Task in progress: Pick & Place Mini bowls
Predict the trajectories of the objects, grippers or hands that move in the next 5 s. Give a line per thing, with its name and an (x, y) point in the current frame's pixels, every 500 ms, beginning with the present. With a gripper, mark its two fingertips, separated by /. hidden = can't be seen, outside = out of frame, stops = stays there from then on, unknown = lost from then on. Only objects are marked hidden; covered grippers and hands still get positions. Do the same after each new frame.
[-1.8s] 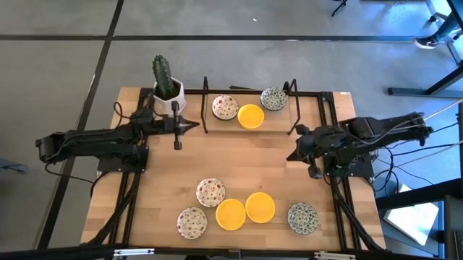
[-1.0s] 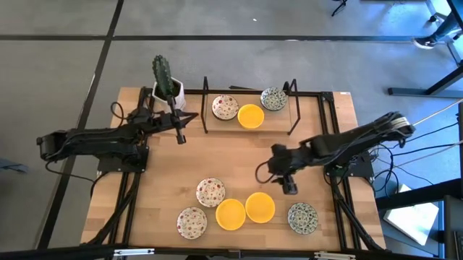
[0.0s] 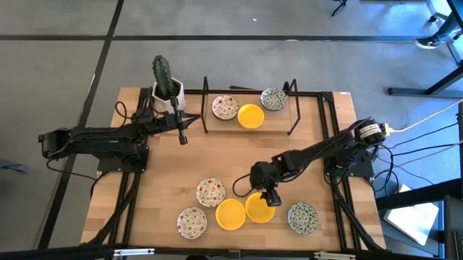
yellow mini bowl: (260, 207) (260, 207) (261, 203) (273, 175) (293, 158) (285, 162) (279, 136) (262, 97) (256, 105) (252, 112) (252, 113)
robot's right gripper: (258, 200)/(255, 191) (258, 199)/(257, 192) (256, 193)/(256, 193) (270, 159)/(270, 159) (292, 148)/(292, 148) (287, 150)/(287, 150) (283, 120)/(283, 120) (268, 83)/(268, 82) (258, 95)/(258, 95) (254, 100)/(254, 100) (253, 101)/(253, 101)

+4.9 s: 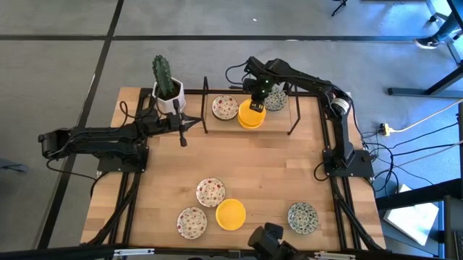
robot's left gripper: (202, 119)/(202, 119) (202, 119)/(202, 119) (203, 119)/(203, 119) (203, 120)/(203, 120) (202, 123)/(203, 123) (203, 120)/(203, 120) (192, 125)/(192, 125) (187, 141)/(187, 142) (187, 129)/(187, 129) (187, 123)/(187, 124) (187, 123)/(187, 124)
robot's right gripper: (253, 101)/(253, 100) (253, 102)/(253, 102) (252, 103)/(254, 99) (234, 105)/(232, 101) (250, 133)/(250, 133) (260, 136)/(260, 135) (266, 138)/(266, 138) (272, 147)/(272, 146) (272, 148)/(271, 148) (273, 155)/(272, 155) (279, 171)/(279, 170)

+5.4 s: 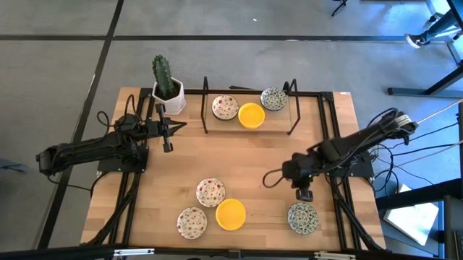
teal bowl with blue pattern: (302, 218) (302, 218) (302, 218) (302, 218) (302, 218) (302, 218) (302, 218) (302, 217) (285, 205) (274, 191) (274, 176)
robot's right gripper: (291, 188)/(291, 188) (294, 199)/(294, 193) (299, 206)/(299, 195) (298, 205)/(298, 194) (299, 207)/(299, 196) (298, 213)/(298, 202) (298, 213)/(298, 202) (299, 208)/(299, 206) (286, 198)/(286, 197) (266, 169)/(266, 169) (270, 156)/(269, 156)

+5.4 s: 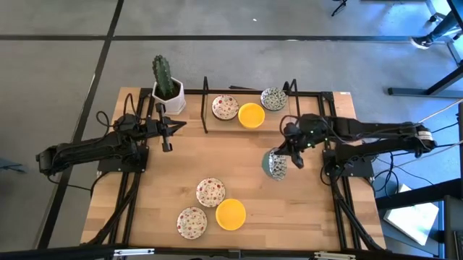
teal bowl with blue pattern: (274, 164) (275, 161) (275, 159) (273, 116) (278, 86) (274, 97) (276, 95) (274, 97) stops
robot's right gripper: (274, 153)/(274, 152) (278, 157)/(278, 156) (277, 148)/(277, 148) (280, 102)/(280, 102) (282, 75)/(282, 74) (275, 89)/(275, 89) (280, 85)/(281, 84) (278, 88)/(278, 88) (275, 89)/(278, 85) (241, 85)/(240, 82) (230, 148)/(230, 147)

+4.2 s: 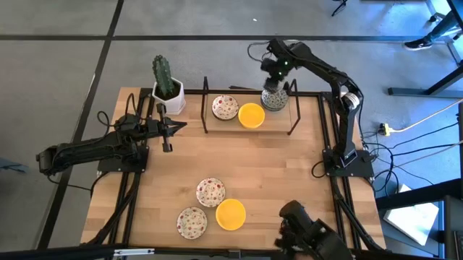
robot's left gripper: (187, 123)/(187, 124) (186, 118)/(186, 118) (189, 122)/(189, 122) (189, 122)/(189, 122) (188, 120)/(188, 120) (187, 127)/(187, 127) (185, 127)/(185, 128) (187, 130)/(187, 130) (188, 130)/(188, 130) (189, 126)/(189, 126) (199, 139)/(199, 139)
robot's right gripper: (268, 86)/(270, 81) (233, 111)/(232, 109) (232, 156)/(232, 156) (259, 151)/(259, 151) (277, 150)/(277, 149) (281, 144)/(281, 144) (293, 139)/(292, 139) (290, 143)/(290, 143) (290, 137)/(290, 137) (291, 142)/(291, 141) (290, 136)/(290, 136)

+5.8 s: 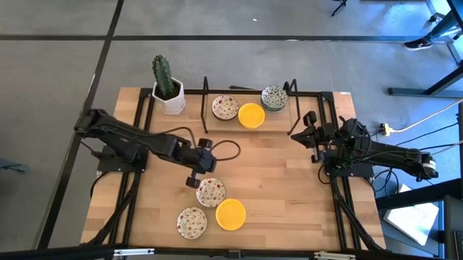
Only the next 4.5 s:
green bowl with floral interior: (211, 192) (211, 192) (211, 192) (210, 187) (208, 191) (206, 194) (199, 180) (194, 173) stops
robot's left gripper: (212, 167)/(212, 167) (215, 174)/(214, 177) (216, 175)/(213, 184) (215, 177)/(211, 187) (214, 179)/(211, 184) (213, 183)/(213, 184) (205, 168)/(205, 168) (195, 161)/(194, 161) (193, 158)/(193, 159) (193, 157)/(193, 157)

